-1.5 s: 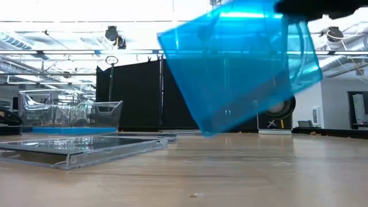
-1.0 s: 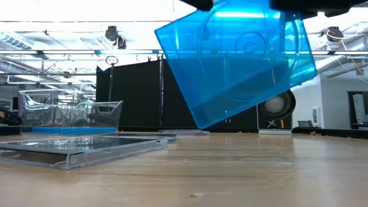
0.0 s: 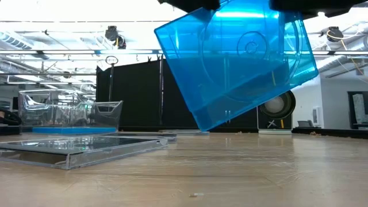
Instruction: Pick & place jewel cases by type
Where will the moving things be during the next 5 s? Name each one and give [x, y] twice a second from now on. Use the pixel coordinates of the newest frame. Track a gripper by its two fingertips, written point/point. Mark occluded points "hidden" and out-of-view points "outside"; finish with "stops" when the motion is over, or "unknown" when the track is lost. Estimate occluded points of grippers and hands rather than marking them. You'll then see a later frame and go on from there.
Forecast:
translucent blue disc case: [236, 54] [198, 50] [160, 46] [122, 43] [105, 68] [55, 102] [56, 110] [63, 125] stops
left gripper: [216, 8]/[209, 17] [184, 14]/[179, 20] [151, 20]/[148, 22] [119, 26]/[118, 24] [105, 55]/[106, 53] [63, 87]/[63, 85] [71, 97]/[61, 86] [120, 68]/[115, 61] [180, 24]/[186, 14] [185, 19]/[185, 13] [188, 47]/[191, 29]
right gripper: [270, 5]/[279, 16] [276, 11]/[282, 13] [283, 18]/[285, 11] [289, 25]/[289, 9] [291, 30]/[289, 12] [296, 33]/[290, 13] [295, 33]/[290, 13] [317, 34]/[309, 10] [360, 35]/[346, 6] outside outside

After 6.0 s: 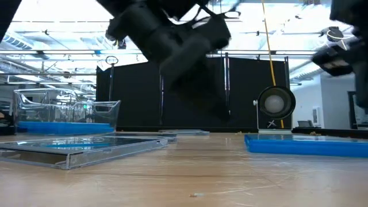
translucent blue disc case: [311, 145] [309, 144] [307, 144] [304, 136] [300, 118] [299, 106] [313, 121] [328, 135] [333, 144] [328, 144] [329, 144]
left gripper: [227, 118]/[225, 115] [232, 129]/[232, 126] [238, 140]/[239, 136] [243, 147]/[245, 142] [249, 146]/[251, 142] [256, 146]/[258, 142] [264, 146]/[267, 141] [273, 146]/[276, 141] [282, 139]/[285, 135] [281, 137]/[283, 134] [280, 144]/[283, 140]
right gripper: [367, 118]/[367, 114] [355, 126]/[359, 124] [342, 135]/[350, 134] [327, 127]/[337, 124] [308, 97]/[318, 85] [292, 72]/[303, 54] outside outside outside outside [367, 141]/[367, 141]

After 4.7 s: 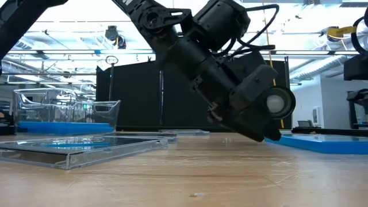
translucent blue disc case: [327, 144] [331, 144] [330, 134] [329, 124] [329, 114] [326, 111] [323, 108] [322, 108] [316, 104] [283, 74] [194, 42]
left gripper: [277, 140]/[279, 137] [282, 146]/[285, 141] [285, 133]/[288, 129] [287, 120]/[290, 116] [290, 108]/[293, 103] [291, 98]/[293, 95] [292, 89]/[293, 86] [290, 88]/[292, 80] [284, 92]/[286, 80] [257, 70]/[257, 64] [177, 34]/[178, 30]
right gripper: outside [367, 141]/[367, 141] [361, 142]/[366, 142] [354, 142]/[365, 142] [348, 143]/[363, 143] [346, 143]/[363, 143] [345, 143]/[363, 143] stops

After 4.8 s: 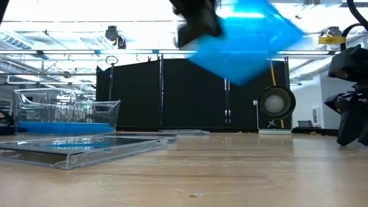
translucent blue disc case: [246, 40] [116, 44] [105, 65] [86, 78] [68, 90] [54, 103] [58, 116] [60, 121] stops
left gripper: [221, 36]/[221, 31] [112, 31]/[112, 28] [103, 50]/[104, 47] [92, 62]/[92, 59] [80, 73]/[81, 70] [79, 80]/[80, 77] [120, 67]/[125, 63] [146, 76]/[150, 73] [156, 87]/[158, 85] [162, 90]/[165, 88] [169, 93]/[172, 91]
right gripper: [342, 144]/[363, 144] [343, 145]/[365, 144] [343, 145]/[365, 144] [342, 144]/[364, 144] [341, 144]/[363, 144] [340, 141]/[361, 140] [332, 127]/[352, 124] [295, 109]/[304, 106] [259, 106]/[262, 104] [237, 116]/[240, 115] [215, 126]/[218, 126]

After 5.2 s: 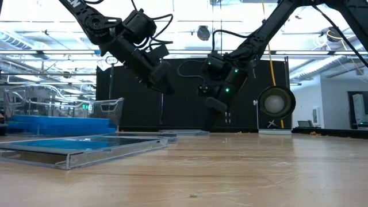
clear jewel case with black tray: [184, 132] [184, 132] [186, 132] [191, 134] [217, 136] [239, 138] [252, 138] [251, 138] [250, 138] [256, 139] [256, 134]
left gripper: [171, 94]/[174, 92] [171, 95]/[174, 93] [171, 96]/[174, 93] [166, 101]/[168, 99] [166, 101]/[169, 98] [183, 121]/[187, 118] [199, 138]/[204, 134] [205, 139]/[210, 133] [208, 137]/[215, 130] [213, 138]/[221, 129] [213, 129]/[219, 120]
right gripper: [206, 130]/[209, 130] [194, 120]/[197, 121] [207, 129]/[210, 129] [216, 133]/[218, 133] [249, 136]/[251, 136] [272, 131]/[275, 130] [286, 131]/[291, 130] [289, 139]/[294, 139] stops

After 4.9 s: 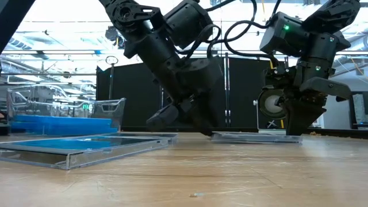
clear jewel case with black tray: [256, 138] [256, 116] [225, 137] [225, 137] [226, 138] [234, 136] [249, 130] [260, 124] [265, 119] [268, 123] [270, 133]
left gripper: [211, 136]/[217, 128] [221, 101]/[228, 91] [231, 80]/[236, 72] [187, 121]/[194, 117] [185, 135]/[191, 130] [199, 132]/[207, 127] [219, 121]/[227, 115] [235, 108]/[244, 100] [242, 101]/[250, 92] [236, 107]/[244, 99] [223, 122]/[230, 115]
right gripper: [289, 139]/[294, 139] [291, 138]/[296, 138] [273, 139]/[276, 140] [270, 138]/[273, 138] [271, 138]/[274, 138] [274, 137]/[277, 138] [273, 134]/[276, 135] [270, 131]/[273, 131] [271, 125]/[274, 126] [280, 121]/[284, 122] [293, 118]/[296, 119]

